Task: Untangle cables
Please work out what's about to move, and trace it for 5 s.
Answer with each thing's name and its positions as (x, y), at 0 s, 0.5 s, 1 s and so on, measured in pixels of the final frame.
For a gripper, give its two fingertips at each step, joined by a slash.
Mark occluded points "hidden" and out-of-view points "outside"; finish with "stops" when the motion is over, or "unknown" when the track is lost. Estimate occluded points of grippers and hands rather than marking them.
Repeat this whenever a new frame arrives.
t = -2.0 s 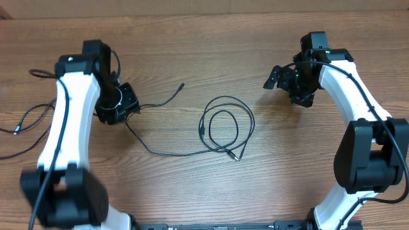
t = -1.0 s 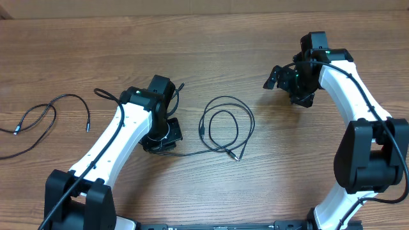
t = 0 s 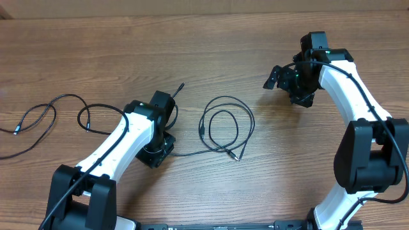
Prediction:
black cable with wide plug: (169, 131) (169, 131) (169, 131) (176, 129) (173, 113) (154, 77) (144, 65) (139, 59) stops
black looped USB cable: (227, 125) (227, 125) (227, 125) (224, 128) (222, 126) (219, 117) (209, 113) (201, 111) stops
robot's left gripper: (157, 164)/(162, 157) (161, 158)/(165, 152) (161, 162)/(166, 154) (164, 156)/(164, 156) (149, 127)/(149, 127) (132, 63)/(133, 63) (108, 36)/(108, 36) (112, 40)/(112, 40) stops
robot's right gripper: (265, 88)/(290, 100) (265, 88)/(290, 100) (265, 88)/(290, 100) (265, 88)/(290, 100) (265, 88)/(290, 100) (265, 88)/(291, 100) (265, 88)/(291, 100) (265, 88)/(291, 100) (253, 87)/(262, 93) (192, 105)/(204, 104) (167, 126)/(173, 123)

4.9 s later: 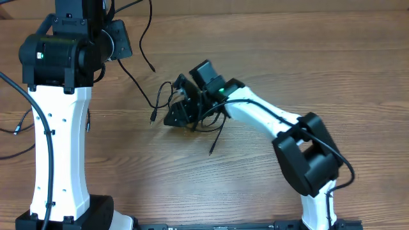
black cable with wide plug: (139, 59) (143, 60) (150, 57) (141, 65) (139, 74) (157, 97) (167, 109) (169, 112) (171, 113) stops
black looped USB cable: (201, 111) (208, 113) (220, 110) (235, 107) (255, 104) (252, 103) (245, 101) stops
robot's left gripper: (112, 40)/(112, 40) (108, 42)/(108, 42) (102, 43)/(102, 43) (96, 46)/(96, 46) (75, 56)/(75, 55) (105, 72)/(105, 72) (120, 87)/(121, 86) (123, 93)/(138, 87) (180, 92)/(183, 92) (222, 109)/(225, 110) (224, 116)/(232, 118)
robot's right gripper: (166, 124)/(177, 119) (188, 118)/(188, 118) (240, 104)/(240, 104) (271, 108)/(271, 108) (305, 107)/(305, 107) (279, 105)/(279, 105) (256, 107)/(256, 107) (256, 107)/(256, 107) (253, 105)/(261, 107) (245, 101)/(269, 109) (245, 101)/(269, 109)

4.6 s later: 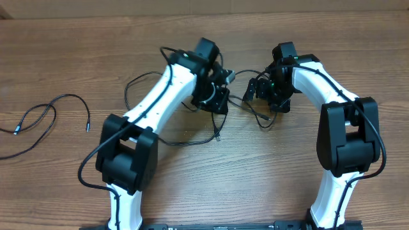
black cable with wide plug: (174, 112) (174, 112) (174, 112) (166, 110) (145, 106) (123, 98) (102, 95) (81, 96) stops
robot's left gripper: (223, 111)/(227, 112) (221, 116)/(230, 118) (219, 118)/(226, 118) (218, 119)/(218, 119) (181, 94)/(182, 94) (155, 95)/(155, 95) (128, 91)/(129, 91) (97, 97)/(98, 97) (93, 99)/(111, 90) (111, 94)/(130, 86) (122, 90)/(122, 90)

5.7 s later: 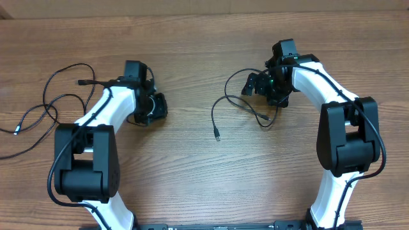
black looped USB cable: (246, 102) (246, 103) (247, 103) (249, 104) (251, 106) (251, 108) (252, 107) (246, 115) (238, 122) (233, 126) (228, 130)
robot's left gripper: (162, 116)/(166, 115) (176, 121)/(181, 120) (177, 121)/(182, 120) (177, 121)/(183, 119) (177, 121)/(183, 119) (177, 121)/(183, 119) (176, 120)/(183, 119) (176, 120)/(183, 119) (166, 124)/(168, 123) (150, 129)/(150, 129) (165, 119)/(171, 117)
robot's right gripper: (243, 94)/(267, 102) (243, 105)/(267, 116) (273, 86)/(291, 94) (271, 91)/(271, 91) (288, 122)/(290, 123) (270, 135)/(271, 136) (263, 108)/(263, 108) (254, 123)/(255, 124) (220, 148)/(222, 149) (212, 147)/(212, 148) (229, 132)/(232, 133)

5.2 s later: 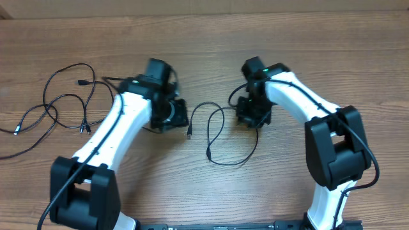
black looped USB cable: (226, 132) (226, 132) (226, 132) (226, 131) (223, 127) (204, 118) (197, 118) (191, 118) (190, 118) stops
robot's left gripper: (180, 125)/(189, 123) (202, 147)/(214, 147) (203, 153)/(216, 152) (208, 150)/(216, 149) (211, 144)/(211, 144) (176, 134)/(177, 134) (165, 124)/(184, 123) (148, 110)/(177, 111) (151, 110)/(179, 114) (151, 111)/(179, 115) (156, 114)/(177, 118)
robot's right gripper: (240, 124)/(248, 126) (268, 115)/(294, 126) (269, 101)/(294, 113) (268, 92)/(292, 104) stops

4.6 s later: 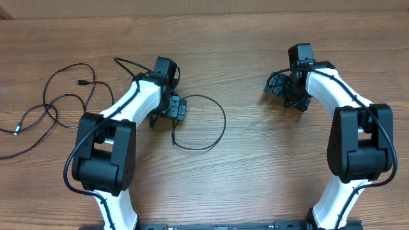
black looped USB cable: (190, 118) (187, 120) (185, 122) (187, 122) (188, 122) (190, 123) (196, 124) (196, 127) (187, 119) (153, 61) hidden
robot's left gripper: (152, 110)/(179, 114) (157, 115)/(175, 117) (160, 115)/(182, 119) (160, 118)/(188, 123) (159, 120)/(182, 125) (168, 125)/(180, 127) (175, 129)/(179, 130) (177, 134)/(178, 134) (159, 107)/(160, 107) (116, 54)/(117, 54) (51, 68)/(52, 68)

